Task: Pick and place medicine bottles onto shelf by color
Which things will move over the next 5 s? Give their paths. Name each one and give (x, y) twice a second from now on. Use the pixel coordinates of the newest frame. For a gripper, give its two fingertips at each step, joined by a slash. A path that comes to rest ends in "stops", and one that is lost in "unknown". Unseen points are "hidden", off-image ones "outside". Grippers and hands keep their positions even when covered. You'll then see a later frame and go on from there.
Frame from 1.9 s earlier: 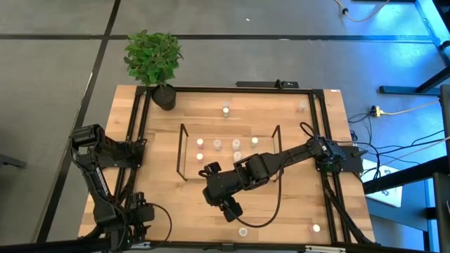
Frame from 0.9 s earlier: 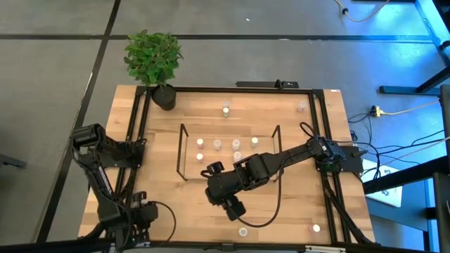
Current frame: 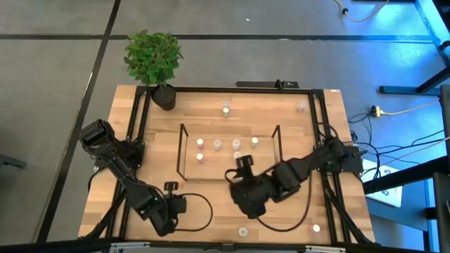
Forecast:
robot's left gripper: (181, 206)/(181, 211) (188, 207)/(188, 212) (198, 199)/(198, 204) (199, 197)/(199, 202) (201, 196)/(201, 201) (209, 195)/(208, 200) (208, 200)/(208, 204) (207, 201)/(207, 206) (208, 203)/(208, 207) (209, 205)/(208, 210) (209, 202)/(207, 211)
robot's right gripper: (238, 192)/(234, 178) (248, 187)/(246, 173) (246, 198)/(242, 184) stops

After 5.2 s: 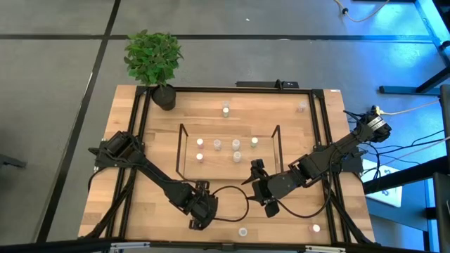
robot's left gripper: (209, 201)/(207, 212) (207, 193)/(206, 207) (191, 186)/(192, 200) (169, 193)/(171, 207) (161, 201)/(163, 215) (163, 200)/(165, 214) stops
robot's right gripper: (245, 198)/(242, 185) (245, 198)/(241, 185) (245, 198)/(241, 185) (245, 198)/(241, 185) (244, 198)/(241, 185) (243, 197)/(240, 184) (240, 195)/(239, 181) (227, 196)/(226, 181) (216, 218)/(211, 205) (207, 215)/(203, 203) (208, 212)/(204, 201)

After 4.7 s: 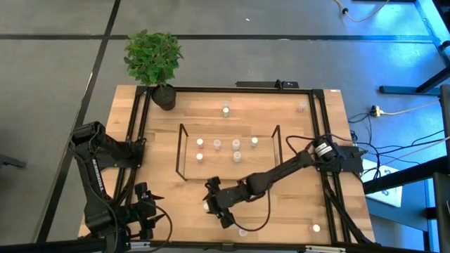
white-capped green medicine bottle: (207, 207) (207, 207) (207, 207) (207, 207) (207, 207) (207, 209) (208, 208) (215, 202) hidden hidden hidden
robot's left gripper: (164, 199)/(166, 214) (164, 199)/(166, 214) (164, 199)/(166, 214) (164, 199)/(166, 214) (164, 200)/(166, 214) (164, 200)/(166, 214) (164, 200)/(166, 214) (164, 200)/(166, 214) (164, 200)/(166, 214) (166, 198)/(168, 212) (173, 191)/(176, 205)
robot's right gripper: (207, 212)/(203, 201) (208, 212)/(204, 201) (207, 213)/(203, 202) (206, 213)/(203, 202) (205, 212)/(202, 203) (204, 211)/(202, 205) (204, 216)/(202, 209) (217, 201)/(215, 194) (229, 189)/(228, 182) (242, 176)/(242, 169) (247, 164)/(250, 158)

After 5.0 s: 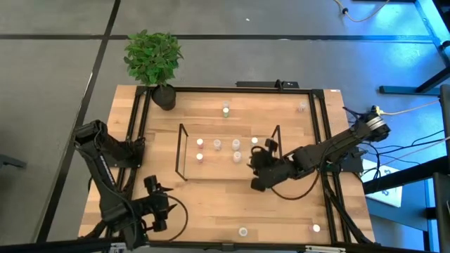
robot's right gripper: (247, 164)/(250, 158) (249, 152)/(253, 147) (246, 154)/(250, 150) (247, 157)/(250, 152) (247, 160)/(250, 155) (247, 158)/(251, 154) (247, 159)/(250, 154) (246, 162)/(252, 155) (246, 162)/(252, 154) (246, 160)/(251, 153) (246, 157)/(252, 149)

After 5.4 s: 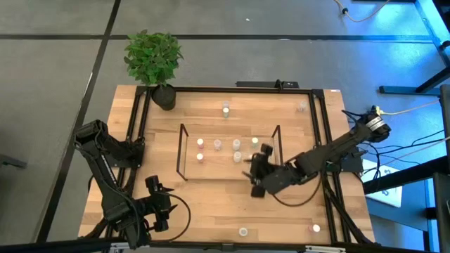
robot's right gripper: (242, 172)/(244, 161) (245, 199)/(245, 187) (244, 205)/(243, 196) (245, 199)/(245, 199) (245, 180)/(246, 180) (247, 172)/(247, 172) (249, 167)/(249, 167) (250, 164)/(250, 164) (250, 167)/(250, 167) (248, 163)/(248, 163) (250, 161)/(250, 160)

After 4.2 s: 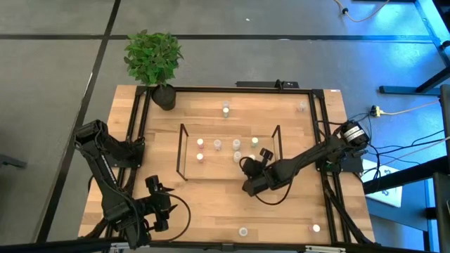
robot's left gripper: (174, 191)/(177, 204) (174, 191)/(177, 205) (174, 191)/(177, 205) (174, 191)/(177, 205) (174, 191)/(177, 205) (176, 193)/(179, 207) (183, 200)/(184, 214) (183, 201)/(185, 216) (184, 201)/(186, 216) (184, 202)/(186, 217) (182, 214)/(181, 229)
robot's right gripper: (248, 166)/(248, 166) (250, 162)/(250, 162) (250, 160)/(250, 160) (249, 168)/(249, 167) (263, 166)/(263, 166) (260, 206)/(260, 205) (261, 212)/(261, 211) (259, 208)/(259, 207) (258, 210)/(257, 204) (257, 213)/(254, 200) (257, 213)/(254, 200)

